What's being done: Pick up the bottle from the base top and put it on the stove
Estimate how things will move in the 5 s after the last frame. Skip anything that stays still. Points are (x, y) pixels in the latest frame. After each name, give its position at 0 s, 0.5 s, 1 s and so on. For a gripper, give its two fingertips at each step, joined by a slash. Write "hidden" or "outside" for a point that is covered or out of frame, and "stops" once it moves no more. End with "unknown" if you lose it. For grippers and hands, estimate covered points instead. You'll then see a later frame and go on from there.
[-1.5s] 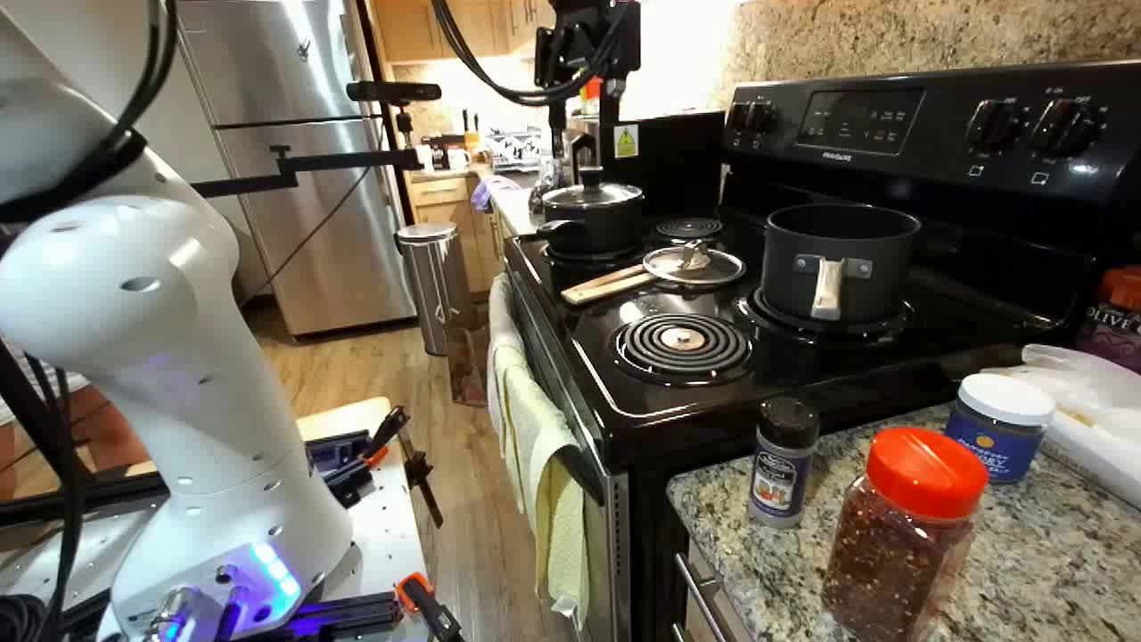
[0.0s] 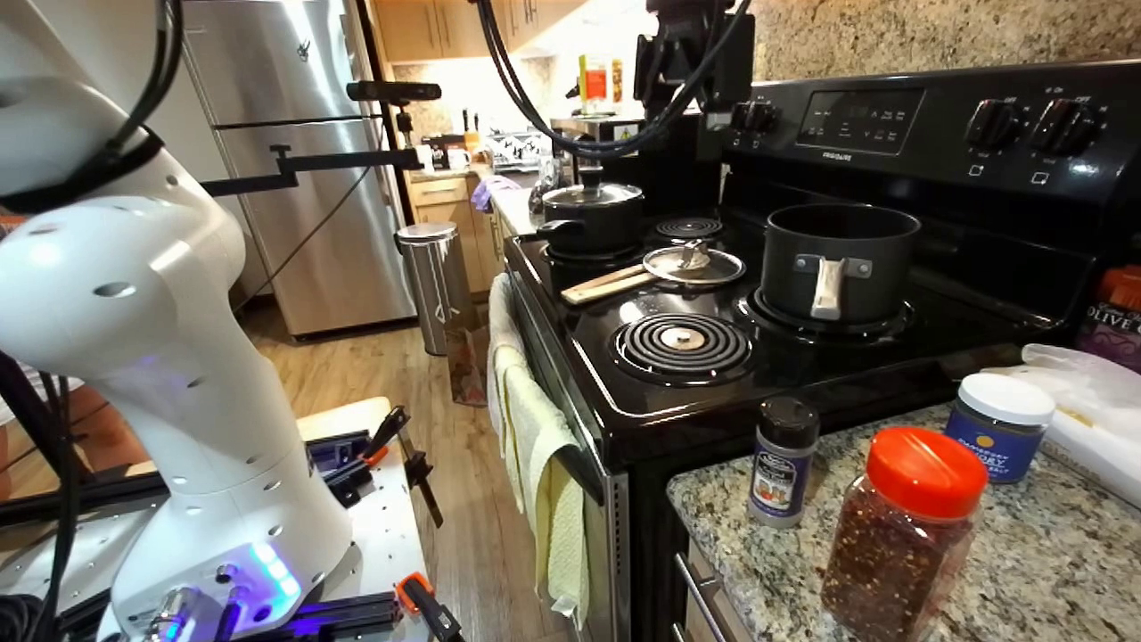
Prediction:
small spice bottle with black cap: (781, 462) (781, 462) (781, 462) (781, 462) (781, 462) (781, 462) (781, 462) (781, 461) (780, 460) (779, 458) (785, 431)
black robot gripper: (654, 155)/(711, 160) (688, 196)/(751, 210) (719, 241)/(789, 263) (734, 300)/(805, 327) (738, 318)/(809, 348) (742, 336)/(813, 370) (752, 381)/(821, 422) (754, 407)/(814, 448) (763, 418)/(806, 448) (773, 429)/(797, 448) (779, 401)/(803, 419)

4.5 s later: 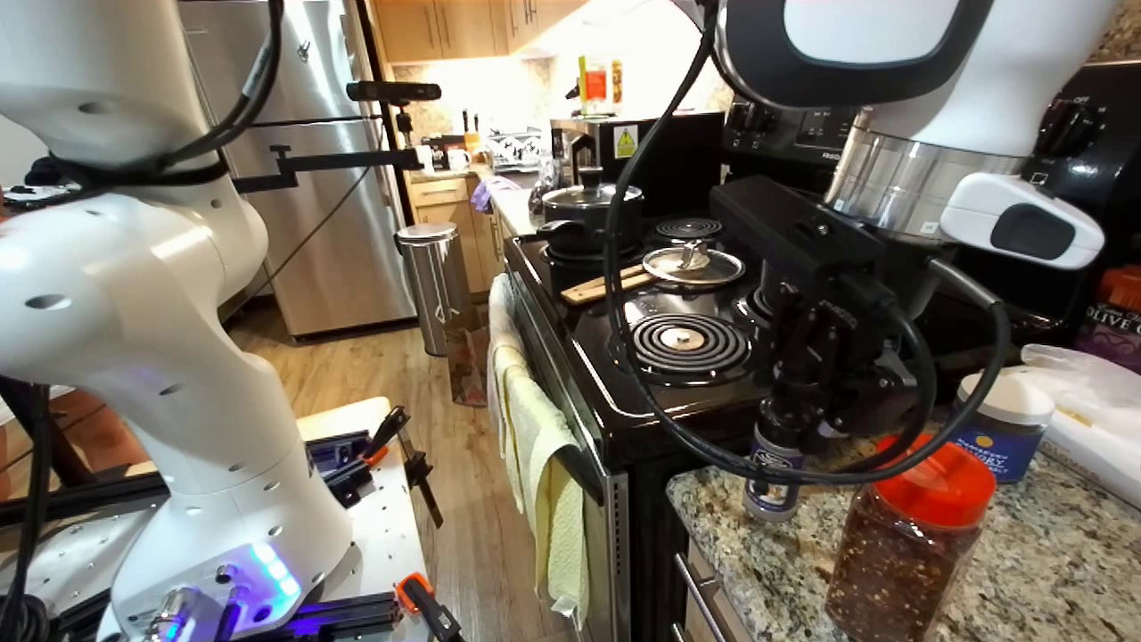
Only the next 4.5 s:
small spice bottle with black cap: (779, 458) (786, 429) (782, 364) (708, 334) (661, 336) (639, 346) stops
black robot gripper: (774, 430)/(797, 448) (779, 399)/(804, 417) (776, 331)/(799, 347) (705, 302)/(723, 315) (658, 306)/(673, 318) (634, 315)/(649, 328) (624, 317)/(649, 333) (615, 317)/(661, 341) (619, 271)/(671, 290) (627, 212)/(680, 225)

